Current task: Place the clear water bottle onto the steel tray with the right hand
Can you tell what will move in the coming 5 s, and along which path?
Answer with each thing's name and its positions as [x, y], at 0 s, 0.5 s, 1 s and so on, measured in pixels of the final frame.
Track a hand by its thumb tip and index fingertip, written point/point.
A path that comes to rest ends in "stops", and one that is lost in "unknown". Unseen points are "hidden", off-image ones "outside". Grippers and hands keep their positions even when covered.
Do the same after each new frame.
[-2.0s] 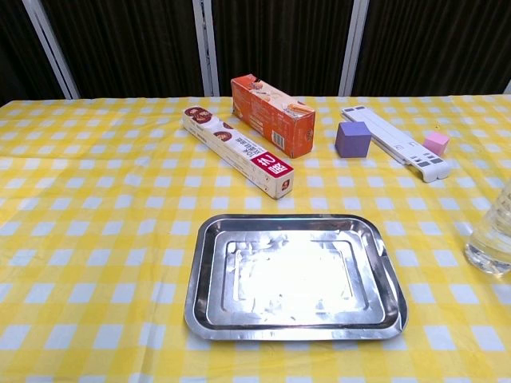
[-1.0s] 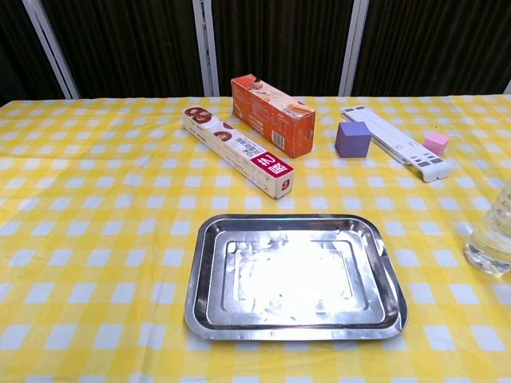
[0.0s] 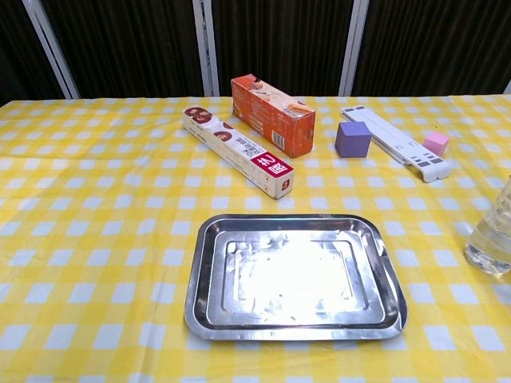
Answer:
clear water bottle: [498, 227] [497, 204] [500, 217] [484, 187] [407, 186] [410, 122] [434, 56] [435, 71] [432, 111] [471, 44] [481, 84]
right robot hand: outside [488, 252]/[471, 202] [487, 204]/[489, 191] [451, 201]/[448, 182] [361, 222]/[362, 197] [358, 156]/[358, 133] [388, 65]/[385, 49] [388, 82]/[385, 69] [385, 135]/[381, 121] [445, 12]/[438, 9] [449, 70]/[439, 56]

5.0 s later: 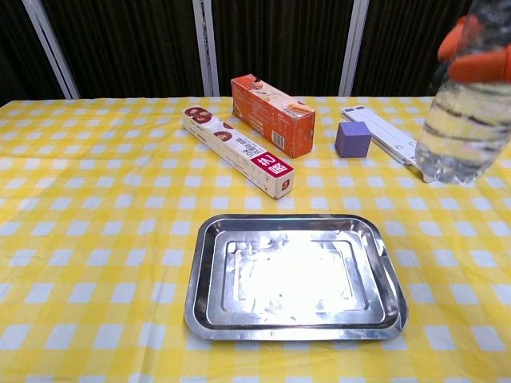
clear water bottle: [481, 84] [481, 174] hidden hidden [365, 153] [491, 160] hidden [441, 173] [374, 186] [343, 208] [350, 219]
right robot hand: [449, 70]/[439, 56] [438, 196]/[430, 176] outside outside [314, 202]/[314, 175] [460, 168]/[457, 149] outside [392, 209]/[389, 185] [331, 222]/[333, 199] [300, 254]/[304, 221] [313, 281]/[319, 197]

